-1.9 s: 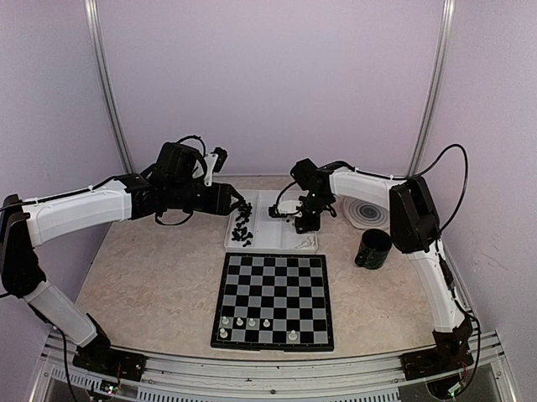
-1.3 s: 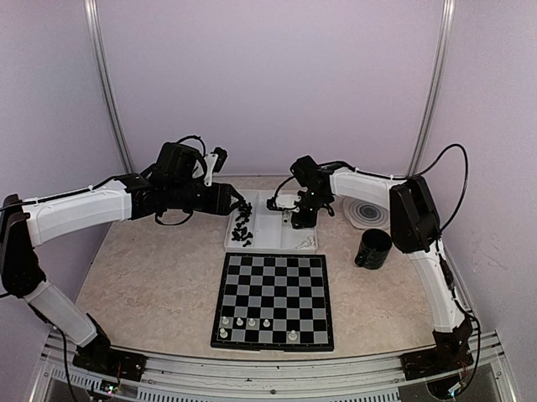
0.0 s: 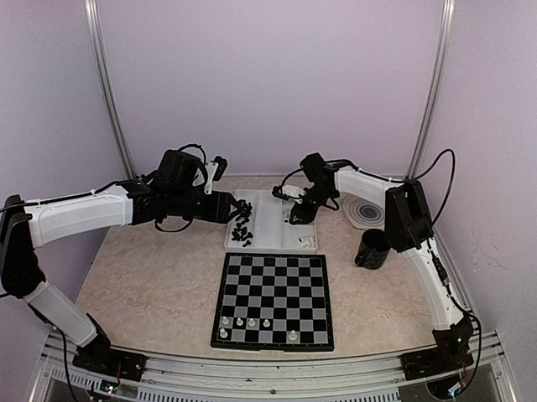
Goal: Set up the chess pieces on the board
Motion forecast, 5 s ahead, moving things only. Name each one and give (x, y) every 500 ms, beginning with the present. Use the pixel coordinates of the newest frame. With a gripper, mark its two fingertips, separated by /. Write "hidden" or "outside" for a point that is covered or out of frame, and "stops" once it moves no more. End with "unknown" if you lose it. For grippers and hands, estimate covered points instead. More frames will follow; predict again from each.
white chess queen: (286, 217) (286, 215) hidden hidden hidden hidden (296, 209) (301, 200) (299, 205) (293, 215) (284, 222)
robot's left gripper: (226, 208)/(241, 210) (226, 208)/(241, 210) (226, 208)/(241, 210) (226, 208)/(242, 210) (228, 213)/(244, 215) (230, 214)/(245, 216) (230, 215)/(246, 216) (251, 207)/(264, 203) (277, 217)/(285, 209) (285, 217)/(291, 210) (288, 215)/(289, 213)
robot's right gripper: (293, 223)/(296, 215) (287, 224)/(295, 216) (288, 217)/(295, 213) (290, 214)/(300, 208) (292, 212)/(300, 208) (293, 212)/(299, 208) (301, 217)/(304, 215) (306, 207)/(308, 204) (302, 214)/(302, 210) (295, 222)/(295, 218) (292, 231)/(292, 222)

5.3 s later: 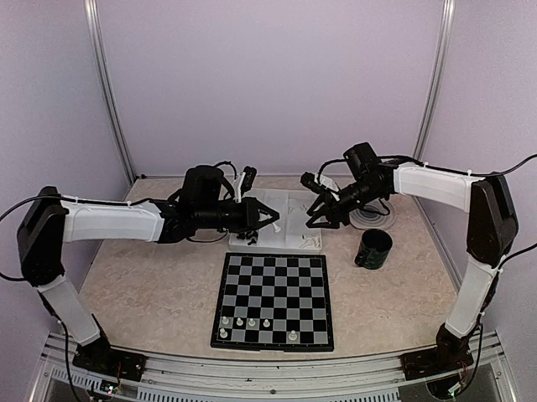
white chess queen: (276, 227) (266, 303) (264, 317) (263, 331) hidden hidden hidden hidden hidden hidden (267, 334)
robot's left gripper: (276, 218)/(278, 217) (271, 291)/(274, 294) (266, 314)/(268, 317) (270, 320)/(272, 323) (272, 328)/(274, 332) (278, 327)/(280, 332) (277, 328)/(280, 333) (273, 327)/(276, 332) (268, 321)/(276, 335) (277, 232)/(295, 246) (259, 214)/(276, 220)
robot's right gripper: (308, 225)/(309, 214) (319, 226)/(322, 215) (319, 233)/(322, 222) (319, 236)/(322, 225) (319, 236)/(322, 226) (318, 237)/(321, 226) (319, 239)/(321, 228) (318, 241)/(321, 230) (315, 229)/(318, 218) (325, 174)/(335, 158) (314, 229)/(314, 216)

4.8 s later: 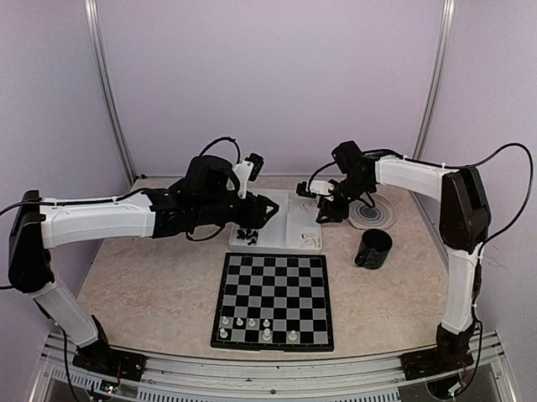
white chess king: (309, 241) hidden hidden hidden (302, 193) (299, 181) (294, 175) (293, 177) (289, 172) (270, 187) (248, 246)
robot's left gripper: (260, 203)/(278, 209) (259, 218)/(276, 224) (260, 221)/(277, 228) (256, 222)/(273, 230) (261, 179)/(282, 188) (285, 186)/(306, 197) (287, 181)/(302, 187) (289, 182)/(298, 185) (291, 185)/(296, 187) (261, 191)/(263, 190) (239, 260)/(241, 260)
robot's right gripper: (318, 221)/(319, 207) (308, 236)/(307, 224) (304, 240)/(303, 235) (293, 221)/(294, 218) (304, 178)/(304, 180) (298, 165)/(297, 167) (292, 168)/(291, 170) (291, 169)/(290, 171) (297, 167)/(292, 175) (340, 165)/(343, 164) (340, 177)/(343, 173)

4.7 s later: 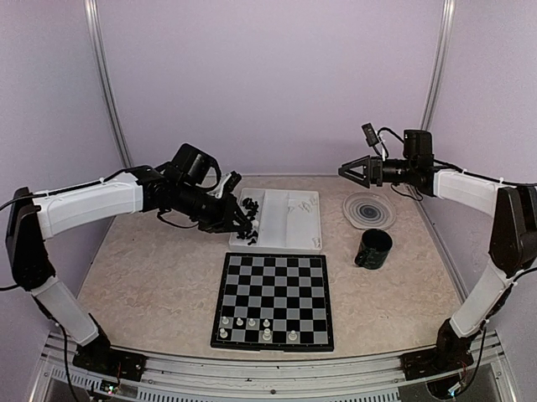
white chess king: (253, 224) (243, 265) (240, 288) (240, 293) (240, 294) (240, 294) (261, 299) (278, 314) (278, 332) stops
robot's left gripper: (248, 228)/(250, 228) (233, 276)/(236, 275) (233, 289)/(240, 289) (240, 277)/(252, 281) (239, 279)/(250, 285) (238, 292)/(243, 295) (262, 288)/(265, 290) (276, 322)/(278, 325) (278, 330)/(279, 332) stops
robot's right gripper: (340, 171)/(343, 168) (340, 178)/(343, 174) (340, 180)/(343, 176) (340, 181)/(343, 177) (339, 182)/(342, 179) (339, 183)/(342, 180) stops

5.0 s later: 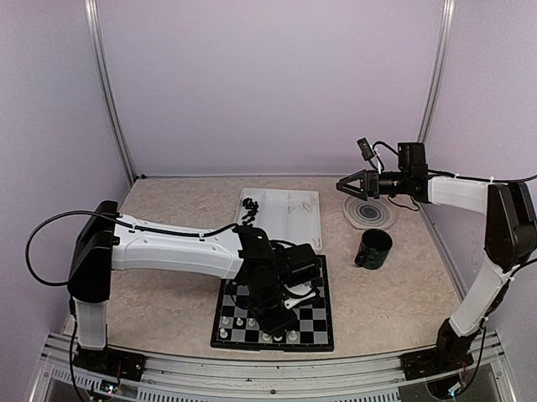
white chess knight: (305, 207) (305, 207) hidden (305, 207) (305, 207) hidden hidden (294, 199) (283, 211) (284, 210) (284, 207)
robot's left gripper: (278, 334)/(279, 336) (281, 320)/(288, 329) (271, 207)/(291, 222) (243, 179)/(276, 196) (249, 185)/(282, 205) (246, 184)/(279, 202) (249, 186)/(281, 203) (267, 186)/(283, 186) (282, 207)/(291, 203) (277, 203)/(287, 199) (279, 204)/(288, 199)
robot's right gripper: (338, 186)/(341, 183) (338, 187)/(342, 184) (344, 153)/(356, 138) (315, 188)/(319, 181) (309, 208)/(314, 202) (304, 214)/(307, 210) (305, 215)/(306, 214) (298, 199)/(299, 197) (285, 215)/(285, 212) (291, 210)/(291, 208) (287, 210)/(287, 208)

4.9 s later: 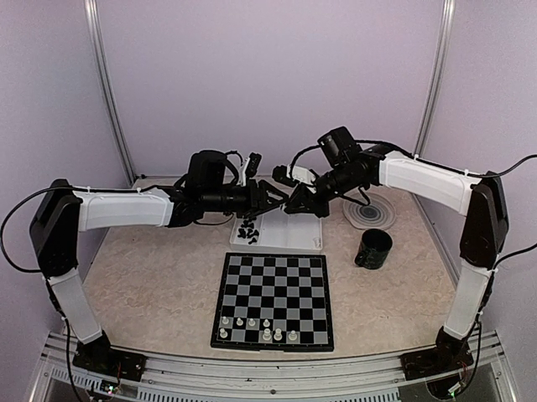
white chess knight: (284, 207) (284, 207) hidden hidden (286, 201) (285, 200) (285, 202) (295, 220) (299, 260) (303, 300) (306, 334)
robot's left gripper: (279, 204)/(288, 199) (281, 207)/(287, 203) (285, 206)/(287, 205) (284, 203)/(285, 201) (281, 200)/(282, 197) (280, 199)/(280, 196) (280, 199)/(280, 196) (255, 188)/(263, 179) (236, 183)/(246, 175) stops
robot's right gripper: (288, 210)/(288, 207) (287, 211)/(287, 208) (288, 211)/(288, 208) (295, 202)/(295, 195) (293, 205)/(293, 197) (292, 205)/(292, 200) (287, 202)/(287, 200) (301, 226)/(300, 224) (320, 302)/(319, 300) (315, 328)/(313, 326) (312, 332)/(311, 330)

